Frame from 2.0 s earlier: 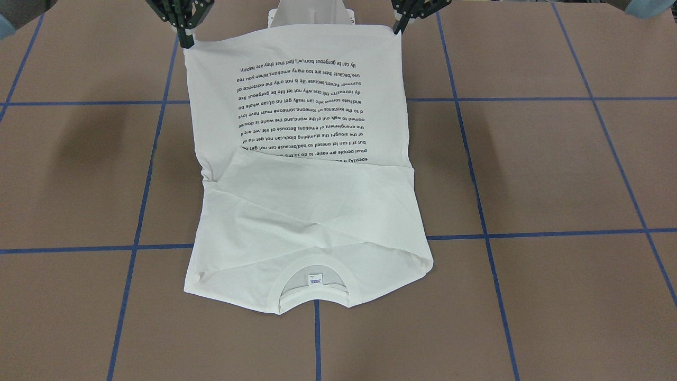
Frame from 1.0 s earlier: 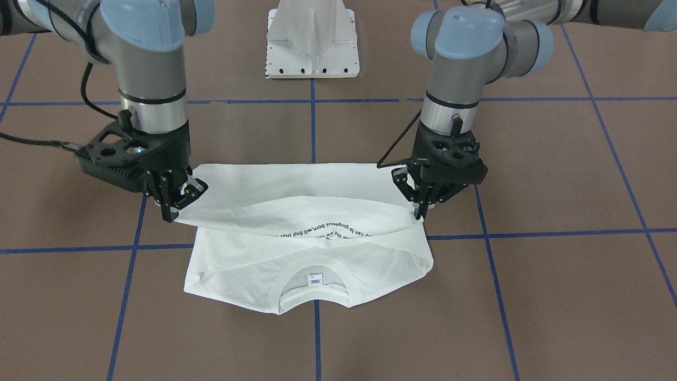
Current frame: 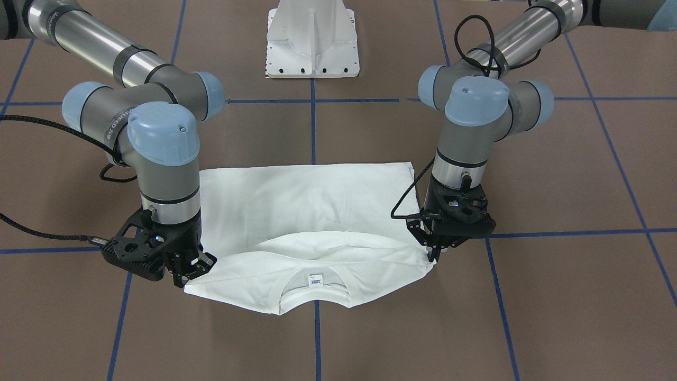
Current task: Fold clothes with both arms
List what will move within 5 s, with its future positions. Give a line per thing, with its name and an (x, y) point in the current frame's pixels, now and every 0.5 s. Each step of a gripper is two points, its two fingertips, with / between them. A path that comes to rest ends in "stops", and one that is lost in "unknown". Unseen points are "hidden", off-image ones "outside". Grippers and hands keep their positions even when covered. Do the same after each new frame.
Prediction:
white T-shirt: (310, 234) (311, 236) (312, 237) (312, 237) (312, 237) (312, 237) (317, 240) (336, 249) (355, 258) (367, 280) (375, 293)
robot's left gripper: (432, 259)/(432, 259) (442, 264)/(442, 264) (457, 260)/(428, 256) (452, 221)/(414, 210) (422, 186)/(390, 176) (416, 181)/(394, 174) (406, 178)/(399, 176) (420, 176)/(419, 176) (468, 242)/(467, 242) (478, 330)/(477, 330) (501, 346)/(484, 343)
robot's right gripper: (183, 283)/(182, 282) (184, 283)/(182, 282) (202, 284)/(173, 273) (210, 275)/(165, 261) (211, 272)/(166, 259) (212, 271)/(167, 259) (213, 271)/(168, 258) (214, 270)/(170, 257) (219, 266)/(175, 254) (231, 258)/(187, 247) (257, 247)/(215, 235)

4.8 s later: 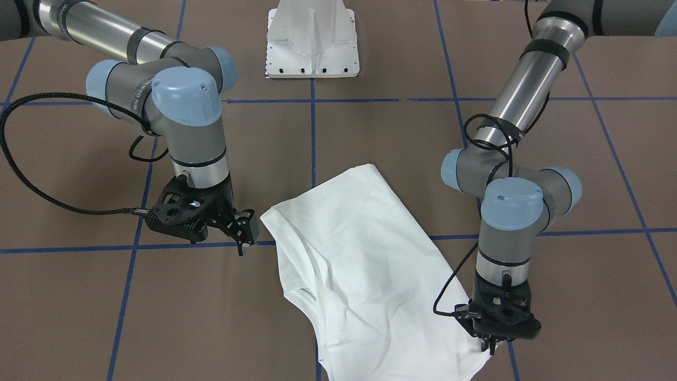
white T-shirt: (372, 292) (377, 294) (379, 294) (379, 294) (379, 294) (379, 294) (363, 281) (344, 265) (325, 249) (319, 245) (315, 242)
robot's left gripper: (489, 349)/(486, 349) (518, 328)/(482, 318) (533, 315)/(486, 303) (535, 312)/(488, 302) (534, 312)/(487, 302) (534, 311)/(488, 301) (536, 310)/(490, 300) (536, 310)/(490, 300) (534, 310)/(488, 299) stops
robot's right gripper: (242, 252)/(198, 242) (280, 253)/(239, 240) (308, 280)/(274, 269) (305, 279)/(274, 271) (298, 278)/(271, 271) (293, 278)/(276, 273) (291, 275)/(290, 274) (298, 244)/(297, 243) (265, 186)/(264, 186) (250, 176)/(242, 175) (287, 196)/(250, 189)

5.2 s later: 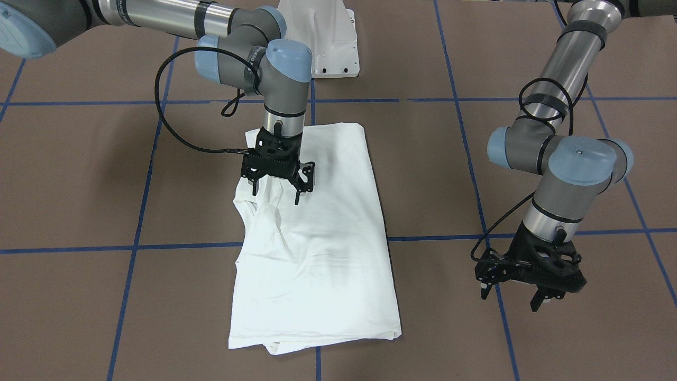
robot's left gripper: (531, 308)/(485, 296) (531, 307)/(485, 296) (531, 306)/(485, 295) (530, 306)/(484, 295) (528, 305)/(483, 294) (523, 302)/(478, 291) (490, 248)/(450, 236) (436, 163)/(403, 151) (397, 135)/(367, 127) (371, 139)/(341, 133) (369, 138)/(339, 132)
robot's right gripper: (295, 203)/(257, 195) (288, 203)/(258, 194) (278, 198)/(263, 194) (260, 201)/(260, 200) (226, 200)/(225, 199) (244, 198)/(218, 193) (250, 162)/(210, 162) (231, 130)/(196, 133) (213, 125)/(181, 128) stops

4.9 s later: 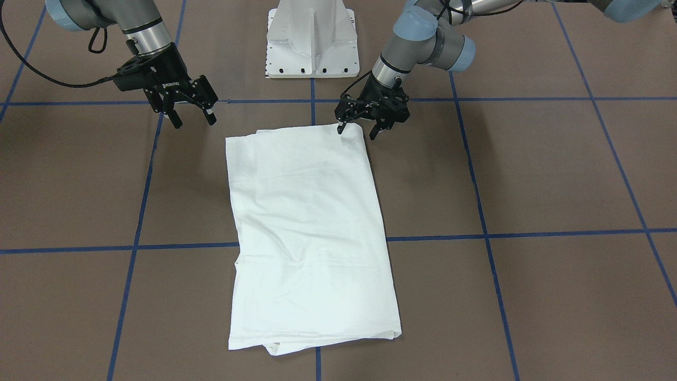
white T-shirt: (311, 239) (311, 239) (311, 239) (311, 239) (311, 239) (311, 239) (311, 239) (311, 239) (311, 239) (311, 238) (311, 221)
robot's left gripper: (369, 139)/(340, 134) (365, 136)/(337, 130) (349, 134)/(347, 133) (349, 133)/(347, 133) (348, 132)/(346, 131) (348, 130)/(346, 130) (348, 130)/(346, 129) (348, 130)/(346, 129) (348, 130)/(346, 129) (348, 130)/(346, 129) (346, 116)/(343, 115)
robot's right gripper: (213, 125)/(181, 128) (213, 125)/(182, 128) (215, 124)/(183, 127) (235, 125)/(206, 123) (268, 132)/(244, 120) (274, 137)/(252, 123) (277, 142)/(256, 126) (277, 145)/(256, 129) (279, 148)/(260, 133) (274, 145)/(271, 143) (269, 130)/(267, 128)

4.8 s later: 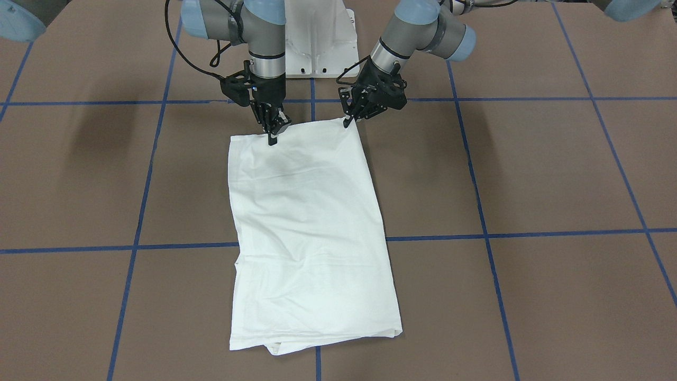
white T-shirt: (311, 238) (311, 204) (310, 170) (311, 179) (312, 197) (313, 215) (312, 219) stops
robot's left gripper: (347, 128)/(345, 127) (346, 87)/(343, 87) (351, 66)/(349, 65) (362, 112)/(359, 112) (373, 181)/(371, 181) (383, 225)/(380, 225) (394, 231)/(369, 228) (430, 243)/(389, 232) (440, 245)/(400, 232) stops
robot's right gripper: (272, 144)/(270, 143) (266, 95)/(264, 94) (265, 77)/(263, 75) (266, 107)/(263, 105) (276, 178)/(273, 176) (283, 232)/(280, 230) (298, 243)/(278, 233) (313, 237)/(278, 222) (302, 260)/(270, 243) (290, 270)/(267, 257) (278, 267)/(274, 264)

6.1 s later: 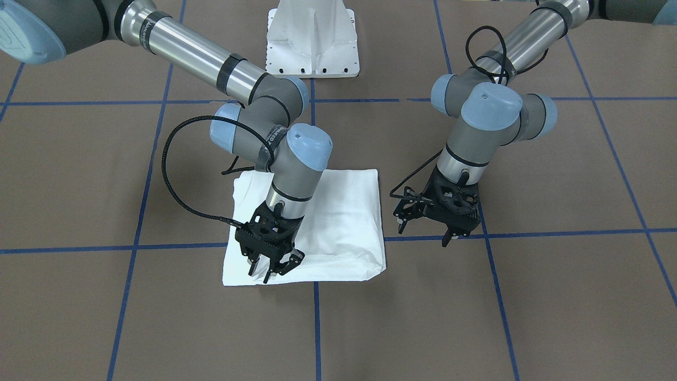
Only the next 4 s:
robot's left gripper: (442, 244)/(402, 232) (425, 243)/(386, 233) (402, 242)/(364, 234) (402, 265)/(364, 261) (435, 299)/(394, 300) (439, 297)/(395, 295) (478, 237)/(430, 227) (624, 201)/(568, 183) outside
robot's right gripper: (264, 280)/(253, 274) (276, 281)/(235, 268) (260, 271)/(216, 261) (255, 270)/(211, 261) (251, 270)/(207, 260) (252, 262)/(207, 255) (192, 235)/(142, 235) (46, 188)/outside outside

